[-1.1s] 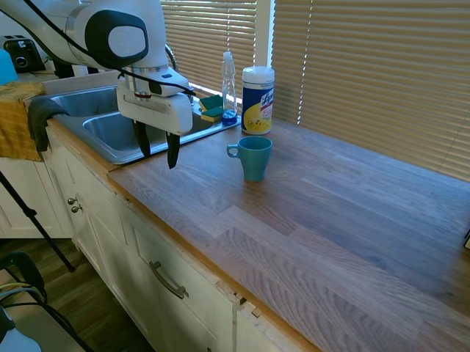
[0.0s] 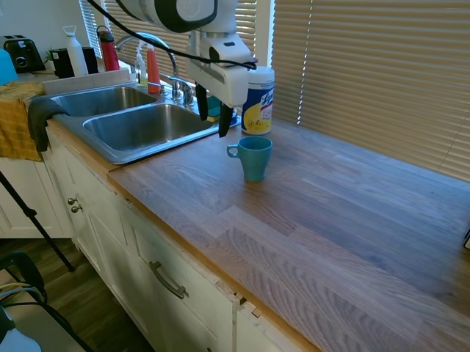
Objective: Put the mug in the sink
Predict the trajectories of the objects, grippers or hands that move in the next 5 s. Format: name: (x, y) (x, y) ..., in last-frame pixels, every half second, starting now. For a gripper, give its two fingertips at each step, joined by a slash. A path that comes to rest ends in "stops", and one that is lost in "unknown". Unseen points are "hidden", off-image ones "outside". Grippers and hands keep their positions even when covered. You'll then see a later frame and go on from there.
teal mug: (253, 158) (253, 158) (253, 158) (253, 158) (253, 158) (249, 150) (238, 133) (188, 93) (160, 80) (152, 91) (154, 111)
gripper: (222, 133)/(205, 118) (252, 146)/(241, 128) (259, 164)/(251, 145) (260, 175)/(253, 157) (257, 172)/(252, 161) (257, 167)/(255, 164) (252, 143)/(252, 142) (196, 95)/(196, 95) (162, 81)/(162, 81) (159, 95)/(158, 95) (161, 115)/(160, 115)

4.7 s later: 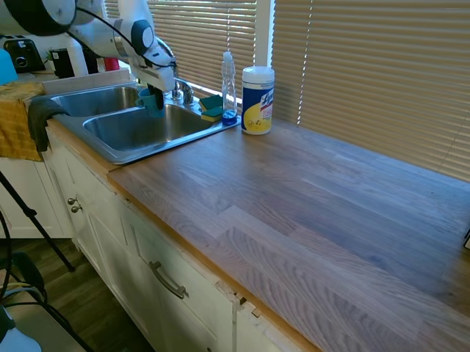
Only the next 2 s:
teal mug: (151, 103) (157, 119) (160, 133) (160, 141) (159, 147)
gripper: (160, 104)/(159, 104) (164, 119)/(164, 119) (168, 136)/(168, 136) (165, 145)/(165, 145) (166, 147)/(166, 147)

